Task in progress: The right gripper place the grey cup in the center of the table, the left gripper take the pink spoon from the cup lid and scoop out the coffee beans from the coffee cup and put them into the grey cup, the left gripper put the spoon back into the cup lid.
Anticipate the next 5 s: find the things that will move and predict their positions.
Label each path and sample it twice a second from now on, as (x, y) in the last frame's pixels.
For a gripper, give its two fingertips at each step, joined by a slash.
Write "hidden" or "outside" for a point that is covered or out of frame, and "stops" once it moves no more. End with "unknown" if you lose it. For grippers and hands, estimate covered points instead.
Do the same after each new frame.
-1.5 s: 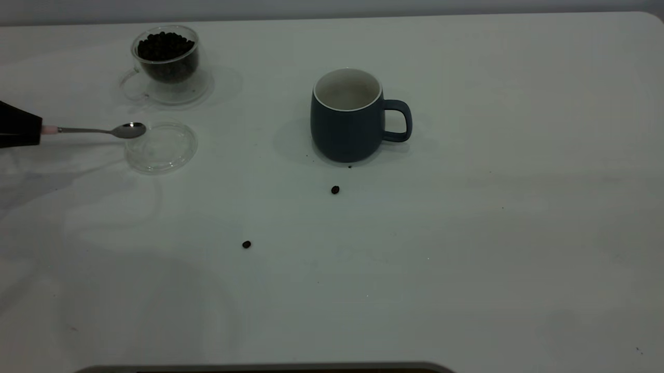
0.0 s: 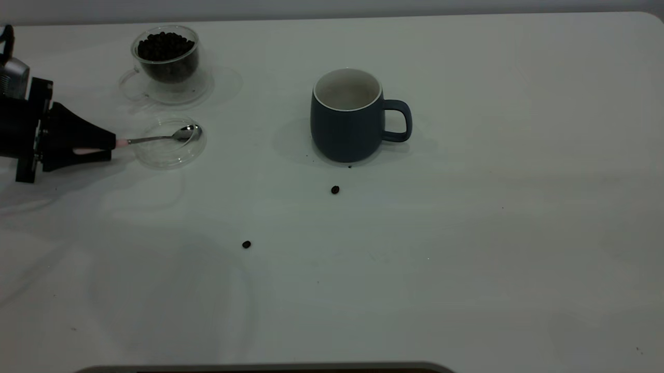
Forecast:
robot's left gripper: (109, 153)/(113, 143) (103, 157)/(113, 136) (32, 68)/(48, 48) outside outside outside outside outside outside outside outside

